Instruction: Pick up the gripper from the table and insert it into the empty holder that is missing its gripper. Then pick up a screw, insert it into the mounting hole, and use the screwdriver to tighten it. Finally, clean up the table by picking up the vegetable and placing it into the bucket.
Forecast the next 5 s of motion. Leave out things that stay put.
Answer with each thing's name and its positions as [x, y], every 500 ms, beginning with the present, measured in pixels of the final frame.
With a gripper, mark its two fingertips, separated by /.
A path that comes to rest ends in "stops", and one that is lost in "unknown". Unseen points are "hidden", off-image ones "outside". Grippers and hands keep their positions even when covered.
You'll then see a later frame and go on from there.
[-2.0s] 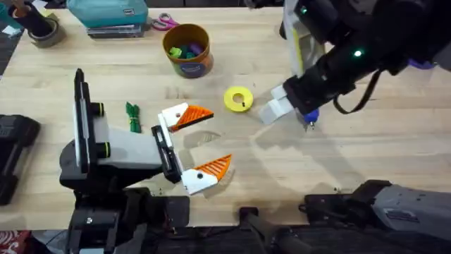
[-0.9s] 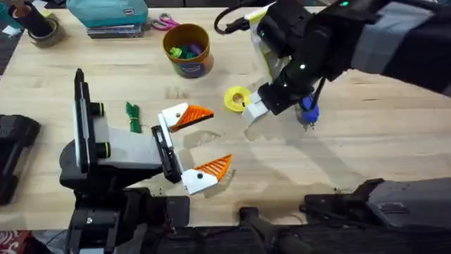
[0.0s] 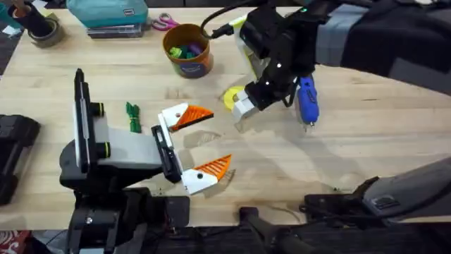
right gripper: [236, 119]/[250, 102] [234, 117]/[248, 101] [229, 116]/[245, 100] [228, 115]/[244, 99] [227, 115]/[243, 99] [228, 114]/[244, 99] [233, 111]/[244, 101] [236, 109]/[243, 102] [240, 106]/[243, 103] [240, 106]/[243, 103] [241, 98]/[244, 95]

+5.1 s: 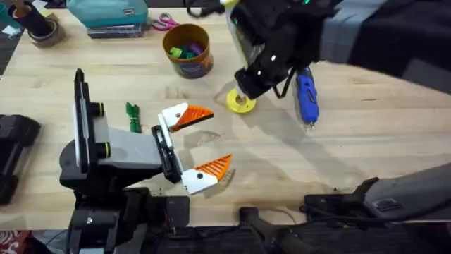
small black screw: hidden [255, 66] [259, 55] hidden hidden hidden hidden hidden hidden hidden hidden
right gripper: [242, 97]/[245, 94] [254, 66]/[257, 64] [259, 55]/[261, 52] [227, 80]/[230, 77] [200, 91]/[203, 88] [187, 89]/[190, 86] [182, 99]/[185, 96] [177, 109]/[180, 106] [173, 113]/[176, 110] stops

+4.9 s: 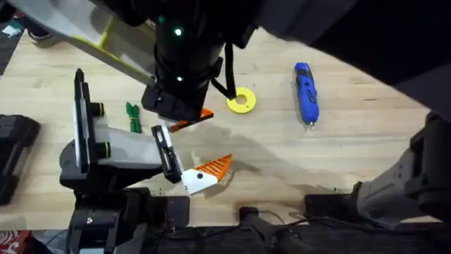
right gripper: [175, 113]/[178, 110] [175, 114]/[178, 111] [175, 115]/[178, 112] [175, 115]/[178, 112] [176, 116]/[179, 113] [176, 116]/[179, 114] [176, 116]/[179, 114] [176, 117]/[179, 113] [176, 118]/[179, 112] [176, 118]/[179, 112] [182, 119]/[186, 108]

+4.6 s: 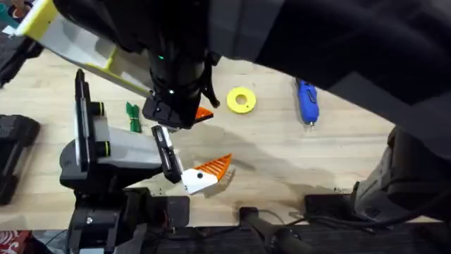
small black screw: hidden hidden hidden [178, 115] [178, 115] [178, 115] [178, 115] [180, 122] [183, 131] [185, 135] [185, 135]
left gripper: [214, 115]/[232, 153] [214, 115]/[232, 153] [214, 115]/[232, 154] [214, 115]/[232, 154] [214, 115]/[231, 154] [214, 115]/[231, 155] [214, 115]/[231, 155] [217, 121]/[228, 147] [220, 128]/[224, 137] [222, 131]/[223, 133] [222, 131]/[223, 133]
right gripper: [176, 119]/[179, 111] [183, 119]/[187, 107] [190, 120]/[195, 103] [197, 121]/[204, 99] [236, 125]/[244, 89] [244, 132]/[243, 91] [245, 133]/[240, 91] [262, 112]/[267, 83] [285, 86]/[301, 74] [303, 70]/[329, 66] [294, 80]/[331, 75]

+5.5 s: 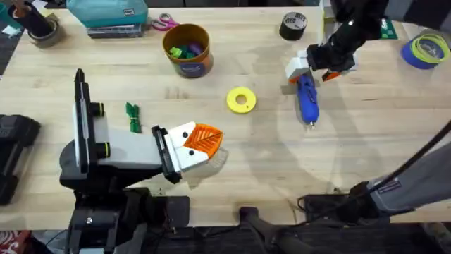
blue electric screwdriver: [307, 95] [307, 95] [307, 95] [307, 93] [304, 72] [299, 22] [250, 1] [194, 1] [160, 7] [155, 23] [159, 33]
right gripper: [290, 83]/[323, 80] [286, 84]/[319, 83] [286, 87]/[317, 87] [292, 86]/[316, 86] [296, 85]/[316, 85] outside outside outside outside outside [123, 1]/[134, 0]

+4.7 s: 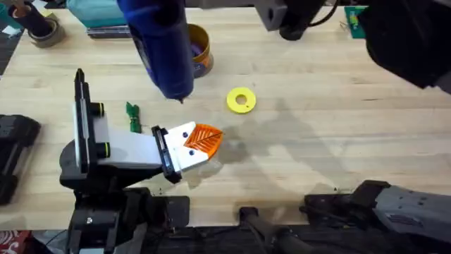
blue electric screwdriver: [159, 32] [160, 34] [161, 37] [154, 42] [146, 46] [146, 51] [148, 58] [146, 60] [146, 63] [148, 66] [149, 67]
right gripper: outside [123, 1]/[134, 0] [127, 11]/[135, 0] [126, 34]/[137, 3] [124, 53]/[135, 7] [129, 63]/[138, 17] [137, 73]/[143, 29] [136, 76]/[142, 34] [137, 78]/[143, 37] [138, 80]/[144, 40] [139, 80]/[144, 41]

